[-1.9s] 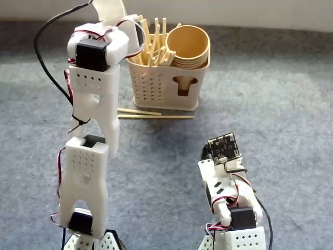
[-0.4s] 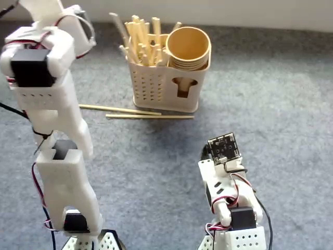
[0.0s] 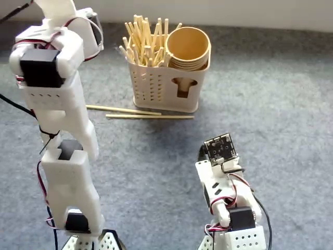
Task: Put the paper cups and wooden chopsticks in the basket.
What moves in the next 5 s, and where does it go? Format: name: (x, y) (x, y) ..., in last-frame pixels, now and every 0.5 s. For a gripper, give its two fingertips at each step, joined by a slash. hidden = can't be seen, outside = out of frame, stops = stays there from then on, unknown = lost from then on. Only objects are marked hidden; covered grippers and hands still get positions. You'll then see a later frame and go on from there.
wooden chopstick: (118, 109) (118, 109) (118, 109) (118, 109) (118, 109) (118, 109) (118, 109) (118, 112) (112, 125) (102, 131) (97, 130)
wooden chopstick: (150, 117) (150, 117) (150, 117) (150, 117) (150, 117) (150, 117) (150, 117) (150, 117) (143, 142) (131, 156) (123, 155)
left gripper: (82, 29)/(85, 28) (67, 24)/(70, 23) (78, 75)/(81, 74) (88, 101)/(95, 97) (99, 126)/(108, 119) (105, 133)/(122, 118) (109, 125)/(123, 109) (112, 123)/(124, 110) (110, 128)/(116, 122) (100, 134)/(105, 131) (93, 131)/(103, 125)

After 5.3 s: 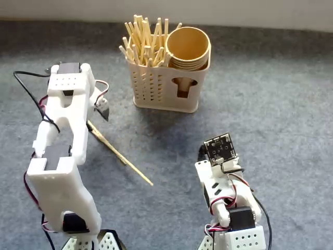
wooden chopstick: (97, 133) (97, 132) (97, 131) (97, 133) (95, 127) (94, 109) (95, 92) (89, 55) (106, 27) (115, 32) (124, 36)
left gripper: (91, 131)/(108, 121) (82, 129)/(97, 119) (75, 127)/(87, 117) (76, 123)/(81, 118) (73, 115)/(76, 112) (71, 91)/(74, 89) (73, 63)/(76, 60) (75, 34)/(79, 32) (92, 9)/(96, 7) (101, 11)/(104, 10) (109, 14)/(113, 12)

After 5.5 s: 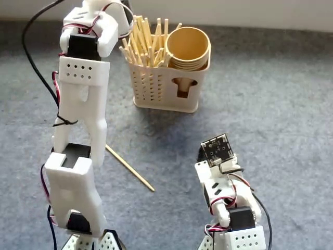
wooden chopstick: (133, 41) (140, 52) (143, 56) stops
left gripper: (118, 16)/(121, 14) (127, 32)/(131, 31) (126, 34)/(150, 30) (106, 28)/(131, 24) (95, 33)/(113, 30) (83, 39)/(95, 35) (75, 50)/(83, 46) (81, 86)/(90, 81) (87, 121)/(98, 117) (92, 142)/(101, 138) (94, 139)/(98, 136)

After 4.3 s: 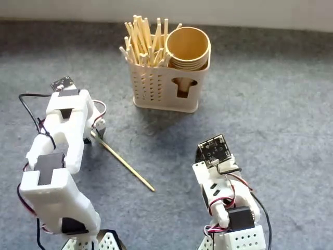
wooden chopstick: (121, 160) (116, 163) (113, 161) (109, 151) (103, 134) (96, 108) (89, 82) (83, 55) (85, 28) (95, 20) (137, 42)
left gripper: (91, 143)/(102, 138) (94, 140)/(99, 137) (92, 137)/(96, 135) (86, 124)/(89, 122) (77, 106)/(80, 104) (64, 81)/(68, 78) (52, 56)/(56, 52) (42, 30)/(47, 26) (45, 5)/(50, 4) (61, 0)/(66, 0) (115, 9)/(121, 8)

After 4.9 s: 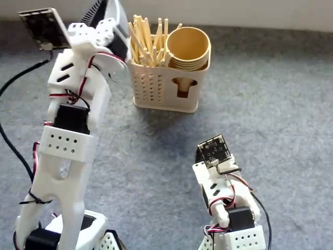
wooden chopstick: (134, 36) (151, 65) (154, 72) stops
left gripper: (107, 0)/(113, 0) (147, 43)/(151, 42) (149, 47)/(169, 50) (135, 35)/(146, 36) (127, 53)/(130, 53) (122, 86)/(125, 86) (116, 106)/(119, 106) (108, 127)/(111, 128) (100, 149)/(103, 149) (98, 156)/(101, 156) (95, 169)/(98, 169)
right gripper: (200, 147)/(203, 146) (200, 147)/(203, 146) (200, 147)/(203, 146) (200, 147)/(203, 146) (200, 147)/(203, 146) (204, 147)/(207, 147) (217, 149)/(220, 148) (217, 153)/(221, 152) (218, 157)/(221, 156) (224, 162)/(227, 161) (226, 173)/(229, 173)

